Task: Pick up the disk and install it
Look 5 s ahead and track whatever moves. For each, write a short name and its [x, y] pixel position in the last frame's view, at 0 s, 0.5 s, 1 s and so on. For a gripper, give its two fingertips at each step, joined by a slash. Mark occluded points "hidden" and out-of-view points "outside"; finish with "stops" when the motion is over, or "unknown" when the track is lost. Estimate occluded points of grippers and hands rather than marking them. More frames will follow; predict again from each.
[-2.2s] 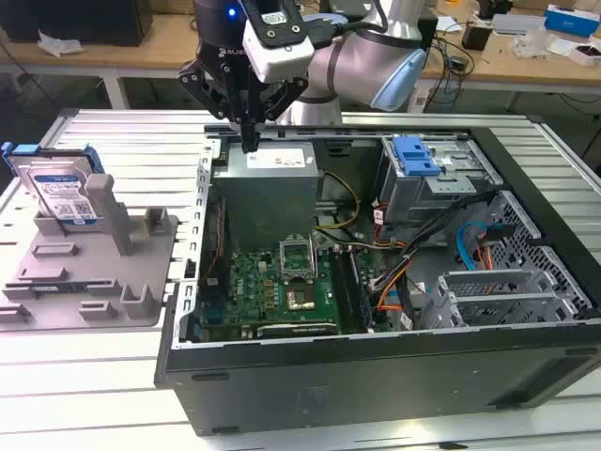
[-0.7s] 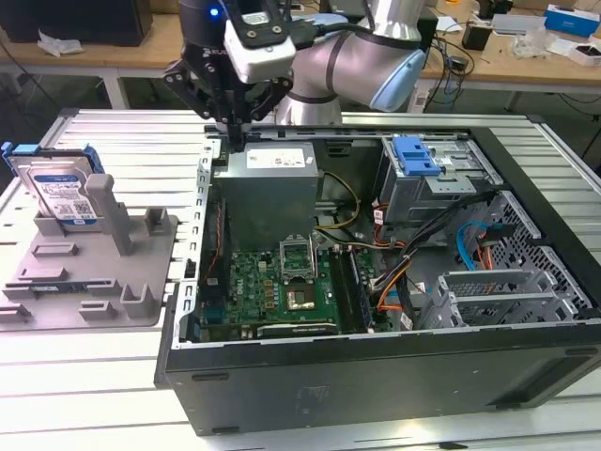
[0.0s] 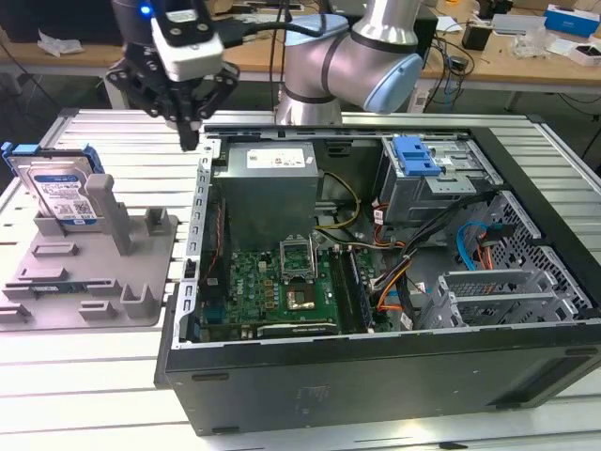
gripper: [184, 145]/[183, 145] [159, 142]/[158, 142] [134, 139]/[133, 139] [113, 134]/[112, 134] [97, 129]/[97, 129] [84, 124]/[83, 124] [72, 120]/[72, 120] [62, 118]/[61, 118] [57, 117]/[57, 117] stops

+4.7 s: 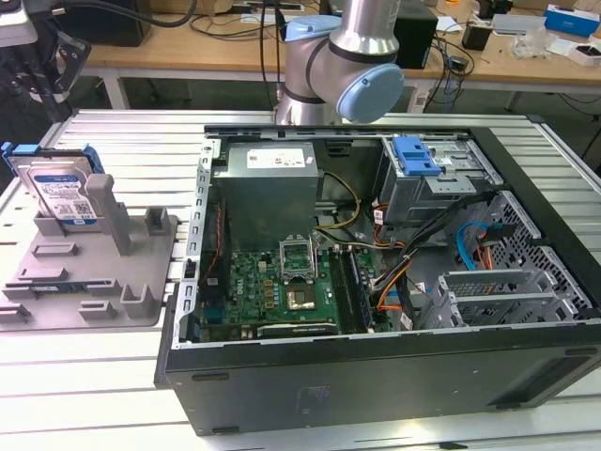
gripper: [57, 117]/[57, 117] [57, 117]/[57, 117] [57, 117]/[57, 117] [56, 119]/[56, 119] [56, 119]/[55, 119] [55, 119]/[54, 119] [60, 118]/[48, 121] [68, 114]/[36, 124] [66, 114]/[36, 126] stops

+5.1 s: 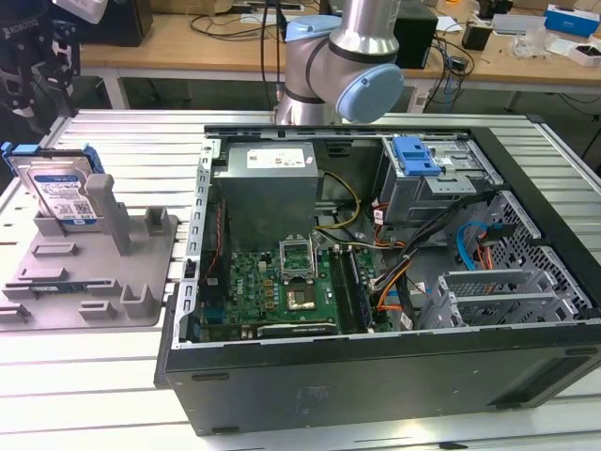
gripper: [62, 115]/[38, 129] [60, 115]/[38, 131] [59, 116]/[38, 132] [60, 116]/[39, 132] [60, 116]/[41, 132] [60, 117]/[44, 134] [63, 118]/[49, 134] [62, 117]/[49, 132] [52, 119]/[39, 135] [43, 121]/[30, 136] [32, 122]/[19, 138]

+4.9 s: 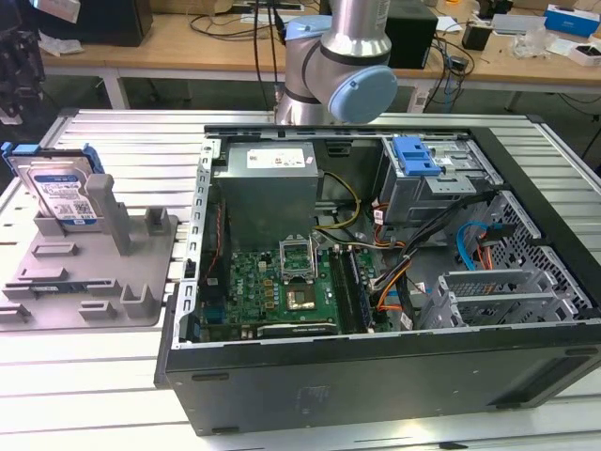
gripper: [35, 122]/[22, 137] [28, 122]/[15, 138] [28, 122]/[15, 138] [28, 123]/[15, 139] [28, 126]/[14, 142] [29, 128]/[15, 144] [29, 130]/[16, 146] [30, 132]/[17, 148] [31, 134]/[17, 150] stops

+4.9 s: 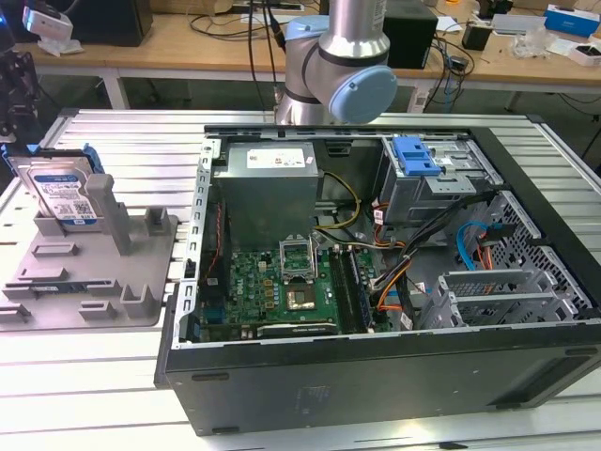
gripper: [31, 138]/[17, 154] [32, 140]/[18, 156] [33, 141]/[18, 158] [31, 143]/[17, 159] [32, 144]/[17, 160] [33, 145]/[18, 161] [34, 146]/[19, 163] [34, 148]/[20, 165] [35, 149]/[21, 165] stops

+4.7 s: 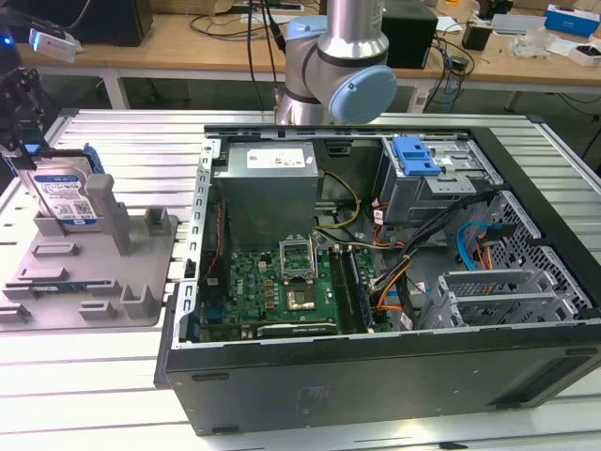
gripper: [36, 151]/[23, 167] [37, 152]/[24, 169] [38, 154]/[25, 171] [38, 156]/[26, 173] [39, 159]/[27, 175] [40, 160]/[28, 177] stops

